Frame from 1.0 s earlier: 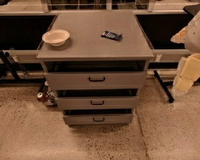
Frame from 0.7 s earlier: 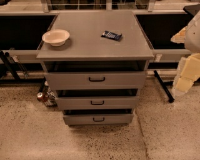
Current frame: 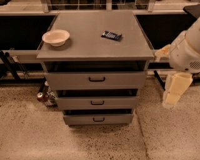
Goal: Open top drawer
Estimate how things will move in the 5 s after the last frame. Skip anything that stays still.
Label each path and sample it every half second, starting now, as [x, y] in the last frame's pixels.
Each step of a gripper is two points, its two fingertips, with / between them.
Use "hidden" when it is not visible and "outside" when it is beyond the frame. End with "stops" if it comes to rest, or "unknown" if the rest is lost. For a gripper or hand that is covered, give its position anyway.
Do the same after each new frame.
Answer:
robot gripper: [155, 54]/[167, 107] [146, 65]/[157, 113] [136, 77]/[145, 118] [131, 75]/[142, 115] [127, 73]/[139, 111] [123, 70]/[135, 105] [121, 70]/[132, 102] [121, 69]/[130, 99] [121, 68]/[128, 97] [119, 69]/[126, 95] [119, 71]/[125, 93]

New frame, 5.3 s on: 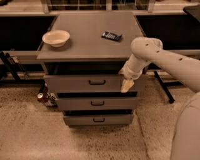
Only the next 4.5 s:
grey top drawer: [96, 78] [96, 82] [96, 84] [96, 83] [96, 84] [96, 85] [96, 86] [96, 87] [96, 92] [96, 98]
robot gripper: [119, 73]/[124, 92] [120, 81]/[123, 91] [120, 83]/[123, 90] [120, 83]/[123, 90] [120, 84]/[123, 91] [118, 82]/[126, 99] [115, 84]/[128, 108] [113, 88]/[127, 114] [115, 92]/[130, 117] [118, 94]/[136, 121]

